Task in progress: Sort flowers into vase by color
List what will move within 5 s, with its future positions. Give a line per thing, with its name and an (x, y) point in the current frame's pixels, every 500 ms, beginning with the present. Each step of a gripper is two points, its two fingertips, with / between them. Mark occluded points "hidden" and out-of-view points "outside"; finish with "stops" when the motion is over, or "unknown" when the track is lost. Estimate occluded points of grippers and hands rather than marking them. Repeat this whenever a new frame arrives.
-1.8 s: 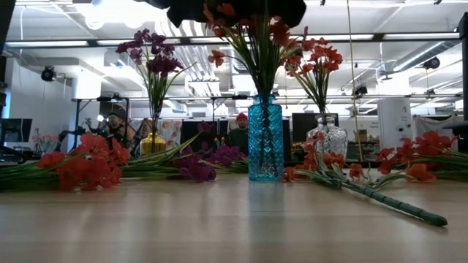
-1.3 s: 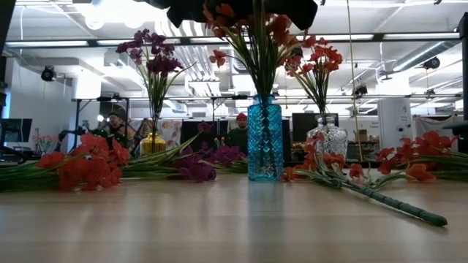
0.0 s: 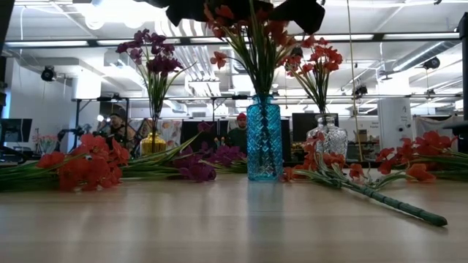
red flower bunch: (67, 168) (67, 168) (67, 168) (67, 168) (67, 168) (67, 168) (67, 168) (67, 168) (67, 168) (67, 166) (66, 148)
robot's left gripper: (269, 6)/(268, 6) outside outside outside outside (55, 1)/outside outside outside outside outside outside
robot's right gripper: outside/(269, 18) outside outside outside outside outside outside outside outside outside outside

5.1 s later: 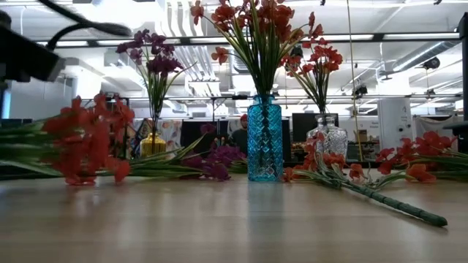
red flower bunch: (66, 143) (67, 84) (123, 49) (179, 15) (193, 26) (206, 38) (254, 18) (322, 20) (329, 34) (336, 47) (334, 50)
robot's left gripper: outside outside outside outside outside outside outside outside outside outside (133, 1)/outside
robot's right gripper: outside outside outside outside outside outside outside outside outside (335, 12)/(336, 13) (330, 21)/(332, 22)

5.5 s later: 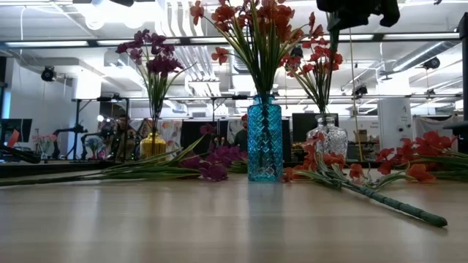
red flower bunch: (332, 53) (331, 55) (330, 57) (330, 60) (331, 64) (333, 69) (332, 75) (331, 79) stops
robot's left gripper: (131, 4)/outside (130, 6)/(127, 0) (125, 13)/(122, 7) (124, 13)/(122, 7) (124, 13)/(122, 7) (123, 14)/(121, 6) (123, 15)/(121, 8) (104, 36)/(98, 26) (77, 79)/(65, 74) (83, 117)/(77, 120) (93, 154)/(91, 160)
robot's right gripper: (329, 29)/(330, 30) (325, 36)/(327, 36) (323, 39)/(324, 39) (319, 39)/(327, 40) (317, 39)/(330, 41) (318, 39)/(337, 41) (319, 40)/(341, 47) (324, 28)/(344, 38) (330, 13)/(348, 26) (351, 10)/(369, 27) (350, 2)/(367, 21)

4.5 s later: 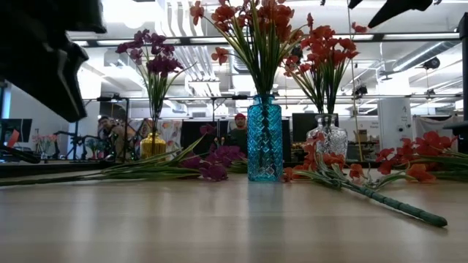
purple flower bunch: (148, 168) (148, 168) (148, 168) (150, 168) (148, 161) (121, 142) (113, 179) (113, 179) (113, 179) (113, 179) (117, 174)
robot's left gripper: (83, 117)/(77, 120) (93, 154)/(91, 160) (96, 175)/(94, 181) (91, 180)/(91, 181) (78, 159)/(78, 159) (17, 69)/(17, 69) (42, 26)/(42, 26) (35, 90)/(2, 82) (18, 138)/outside (52, 179)/outside (46, 191)/(14, 204)
robot's right gripper: (351, 10)/(369, 27) (350, 2)/(367, 21) (343, 11)/(361, 27) (345, 9)/(362, 26) outside/(368, 19) outside/(378, 8) outside/(412, 5) outside/(411, 11) outside/(410, 11) outside/(406, 11) outside/(403, 10)

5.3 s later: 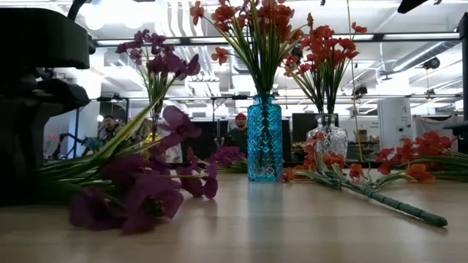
purple flower bunch: (119, 172) (115, 110) (118, 21) (144, 18) (187, 21) (216, 16) (215, 17) (219, 18) (223, 19) (224, 19) (209, 19)
robot's left gripper: (32, 197)/(30, 197) (64, 136)/(64, 136) outside outside outside outside outside outside outside outside outside
robot's right gripper: outside/(403, 10) outside/(400, 8) outside outside outside outside outside outside outside outside outside

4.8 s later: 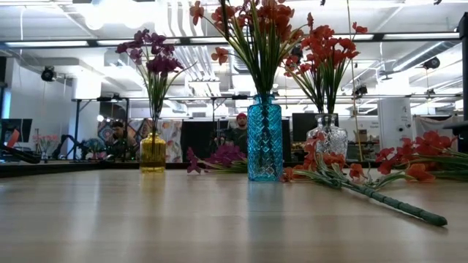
purple flower bunch: (224, 20) (186, 19) (148, 18) (137, 20) (137, 22) (120, 20) (132, 34) (142, 45) (148, 58) (150, 68) (152, 76)
robot's left gripper: outside outside outside outside outside outside outside (144, 25)/(144, 25) (149, 51)/(149, 51) (154, 68)/(154, 68) (159, 74)/(159, 74)

